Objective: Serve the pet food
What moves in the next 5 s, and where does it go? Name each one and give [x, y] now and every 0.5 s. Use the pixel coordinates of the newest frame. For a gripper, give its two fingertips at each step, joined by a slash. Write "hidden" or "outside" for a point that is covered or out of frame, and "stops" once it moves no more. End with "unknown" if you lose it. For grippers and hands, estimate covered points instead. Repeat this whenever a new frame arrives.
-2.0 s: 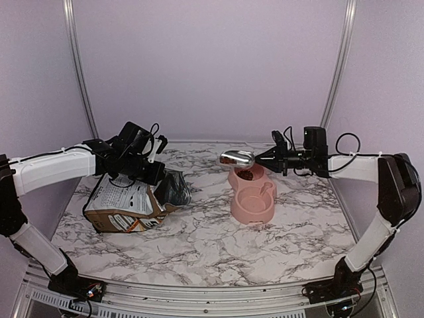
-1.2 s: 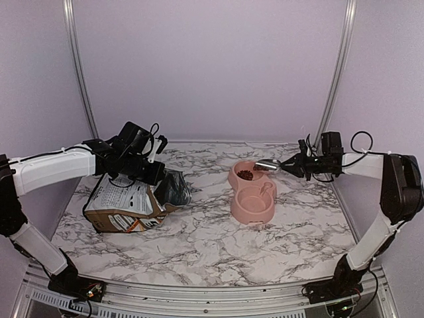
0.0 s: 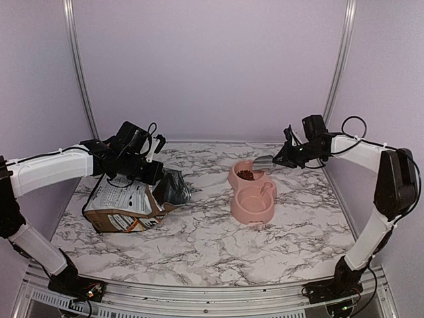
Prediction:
metal scoop: [268, 162] [269, 164] [262, 162] [240, 161] [204, 175] [184, 185] [175, 190] [171, 192] [166, 193] [163, 194] [160, 195]
robot's right gripper: [273, 161]/[275, 162] [273, 163]/[275, 164] [269, 162]/[271, 162] [248, 157]/[250, 157] [213, 171]/[214, 170] [191, 184]/[192, 183] [181, 188]/[183, 187] [179, 190]/[181, 189] [175, 192]/[177, 191] [172, 197]/[174, 196] [169, 198]/[171, 198]

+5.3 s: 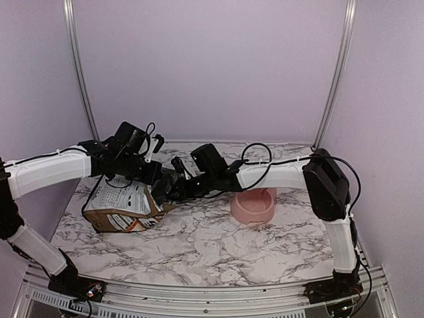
metal scoop: [158, 196] [153, 197] [151, 197] [161, 195] [171, 193] [178, 190] [181, 188] [182, 186] [187, 184] [203, 169] [236, 171]
robot's right gripper: [168, 198]/[170, 198] [164, 197]/[165, 198] [161, 195]/[163, 195] [174, 189]/[176, 190] [184, 187]/[185, 187] [192, 186]/[193, 187] [195, 184]/[196, 185] [196, 180]/[196, 181] [200, 178]/[201, 180] [218, 166]/[218, 168] [251, 163]/[252, 165]

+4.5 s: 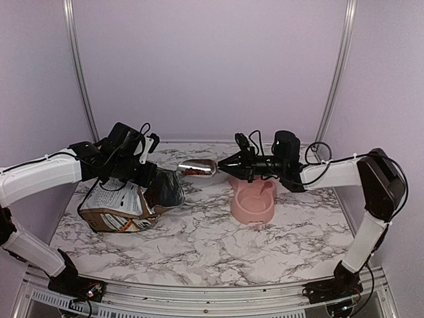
metal scoop: [205, 167] [238, 171] [263, 176] [270, 182] [275, 185] [276, 186] [275, 185] [264, 170] [215, 183] [191, 187] [192, 182]
brown and white pet food bag: [129, 201] [129, 201] [129, 201] [129, 201] [127, 201] [126, 201] [126, 201] [126, 201] [128, 202] [130, 201] [140, 198]
robot's left gripper: [154, 175]/[154, 175] [154, 175]/[154, 175] [155, 175]/[155, 175] [154, 175]/[154, 175] [152, 174]/[152, 174] [151, 174]/[151, 174] [150, 174]/[150, 174] [150, 174]/[150, 174] [155, 178]/[155, 178] [159, 179]/[159, 179] [171, 170]/[171, 170]
robot's right gripper: [219, 165]/[219, 166] [254, 164]/[254, 166] [277, 174]/[277, 176] [283, 179]/[284, 181] [287, 182]/[288, 183] [284, 181]/[286, 182] [282, 181]/[284, 181] [274, 162]/[276, 162] [226, 176]/[228, 176] [199, 181]/[200, 180] [200, 177]/[202, 176]

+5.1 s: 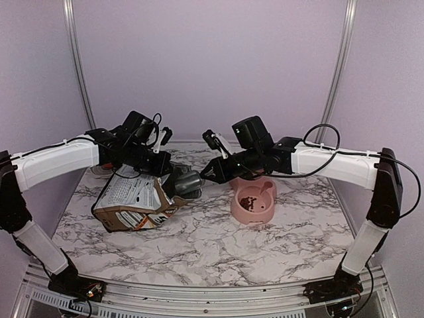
metal scoop: [193, 181] [188, 187] [182, 190] [175, 193] [171, 195] [170, 195] [174, 194] [175, 194] [175, 193] [183, 191] [192, 184]
robot's right gripper: [201, 176]/[203, 175] [195, 186]/[197, 185] [188, 191]/[190, 190] [184, 194]/[186, 194] [180, 197]/[182, 197] [182, 196]/[183, 197] [186, 194]/[188, 194] [185, 193]/[187, 193] [184, 196]/[186, 196] [195, 188]/[196, 189] [205, 178]/[206, 179]

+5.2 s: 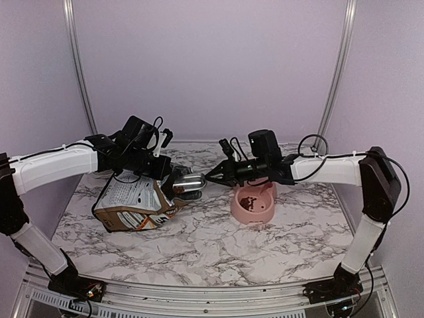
metal scoop: [195, 182] [195, 186] [187, 188] [180, 191] [183, 193] [187, 194] [194, 188] [203, 183] [220, 176] [253, 173] [270, 186]
robot's right gripper: [207, 177]/[208, 178] [215, 174]/[216, 175] [205, 176]/[207, 177] [190, 190]/[192, 189] [185, 199]/[187, 200] [198, 192]/[200, 193] [208, 183]/[209, 184] [215, 179]/[216, 180] [234, 172]/[235, 173] [268, 170]/[268, 172] [284, 184]/[285, 185]

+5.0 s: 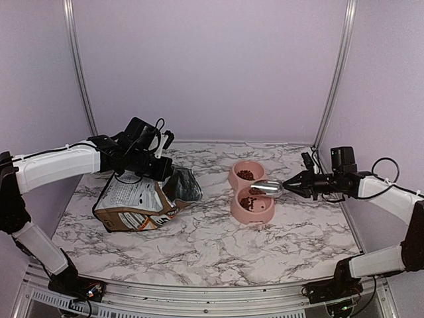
metal scoop: [272, 187] [276, 188] [280, 184] [292, 175] [303, 185] [298, 190] [295, 193] [293, 194] [291, 194] [295, 200] [293, 202]
brown and white pet food bag: [143, 199] [143, 199] [142, 199] [142, 198] [141, 197] [141, 197] [141, 198] [142, 198] [146, 199] [156, 201] [164, 205]
robot's left gripper: [171, 173]/[171, 173] [170, 172]/[170, 172] [170, 172]/[170, 172] [169, 171]/[169, 171] [167, 170]/[167, 170] [167, 170]/[167, 170] [168, 171]/[168, 171] [170, 173]/[170, 173] [172, 171]/[172, 171] [179, 178]/[179, 178] [186, 191]/[186, 191]
robot's right gripper: [284, 184]/[285, 186] [290, 185]/[291, 186] [289, 180]/[291, 180] [299, 163]/[302, 164] [308, 188]/[309, 190] [303, 189]/[304, 192] [297, 196]/[301, 202] [298, 181]/[311, 194] [273, 157]/[288, 156] [251, 175]/[260, 157] [228, 198]/[228, 173]

